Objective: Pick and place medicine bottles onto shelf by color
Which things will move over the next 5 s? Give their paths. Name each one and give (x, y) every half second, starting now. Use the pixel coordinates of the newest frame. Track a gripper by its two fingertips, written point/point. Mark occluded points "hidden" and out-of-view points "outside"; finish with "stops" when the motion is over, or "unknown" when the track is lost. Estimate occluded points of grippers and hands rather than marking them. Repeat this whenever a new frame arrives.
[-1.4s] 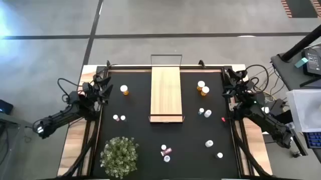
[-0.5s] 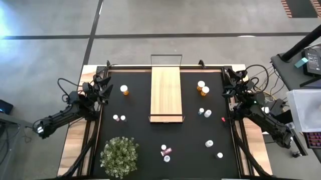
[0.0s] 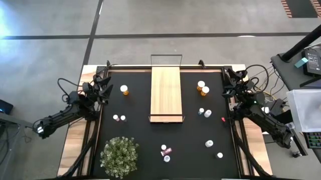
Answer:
left gripper: (111, 77)/(113, 84) (111, 77)/(113, 84) (111, 77)/(113, 84) (111, 77)/(113, 84) (111, 77)/(113, 84) (111, 77)/(113, 84) (100, 74)/(105, 80) (92, 68)/(98, 73) (94, 62)/(100, 68) (95, 56)/(101, 63) (105, 49)/(111, 57)

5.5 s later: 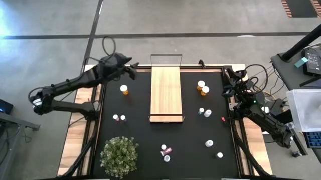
amber bottle with white cap: (124, 90) (124, 90) (124, 90) (124, 90) (124, 90) (124, 90) (128, 87) (144, 76) (154, 76) (157, 75) (157, 75)
left gripper: (132, 58)/(139, 63) (132, 69)/(141, 73) (124, 79)/(137, 79) (120, 87)/(133, 87) (120, 91)/(131, 90) (121, 91)/(128, 90) (125, 87)/(132, 87) (141, 78)/(147, 75) (151, 78)/(158, 75) (154, 77)/(161, 75) (154, 76)/(161, 74)

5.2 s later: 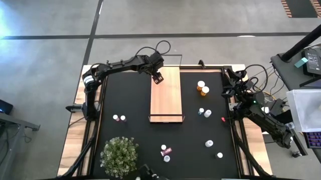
left gripper: (154, 76)/(160, 73) (154, 76)/(160, 73) (153, 75)/(162, 72) (152, 73)/(163, 70) (152, 62)/(162, 62) (163, 51)/(169, 57) (169, 49)/(174, 56) stops
right gripper: (225, 73)/(228, 69) (225, 73)/(228, 69) (225, 73)/(228, 69) (225, 73)/(228, 69) (225, 73)/(228, 69) (226, 73)/(228, 68) (228, 73)/(230, 67) (233, 70)/(234, 63) (232, 68)/(234, 60) (224, 73)/(227, 65) (217, 78)/(220, 69)

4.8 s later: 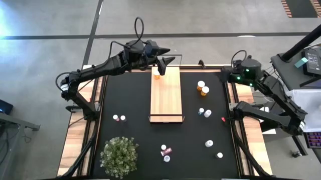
left gripper: (171, 50)/(176, 57) (171, 50)/(176, 58) (170, 51)/(175, 59) (170, 51)/(175, 59) (170, 51)/(175, 59) (169, 52)/(174, 60) (169, 53)/(174, 61) (169, 54)/(174, 62) (168, 55)/(173, 62) stops
right gripper: (220, 75)/(223, 67) (213, 82)/(215, 73) (208, 87)/(209, 78) (205, 90)/(205, 81) (204, 91)/(202, 82) (204, 91)/(201, 82) (204, 91)/(201, 82) (203, 91)/(200, 82) (204, 91)/(201, 82) (206, 93)/(201, 85) (206, 93)/(202, 87)

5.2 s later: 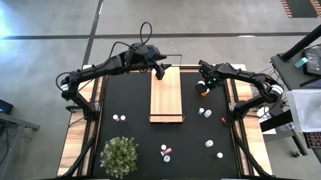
amber bottle with white cap: (205, 91) (197, 89) (190, 87) (177, 81) (168, 76) stops
left gripper: (167, 57)/(172, 64) (165, 55)/(170, 63) (163, 53)/(168, 62) (160, 53)/(164, 61) (158, 52)/(163, 60) stops
right gripper: (207, 93)/(202, 88) (199, 91)/(195, 86) (192, 89)/(188, 84) (179, 83)/(175, 78) (171, 78)/(166, 73) (169, 77)/(164, 72) (169, 76)/(164, 72) (171, 77)/(162, 70) (181, 73)/(173, 66) (192, 91)/(184, 84) (202, 108)/(195, 101)

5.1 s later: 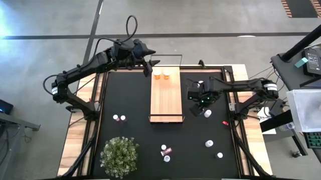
right gripper: (204, 112)/(197, 104) (204, 112)/(198, 106) (203, 112)/(199, 108) (201, 111)/(198, 107) (191, 102)/(188, 98) (179, 94)/(175, 91) (171, 90)/(167, 87) (168, 87)/(164, 84) (166, 85)/(162, 82) stops

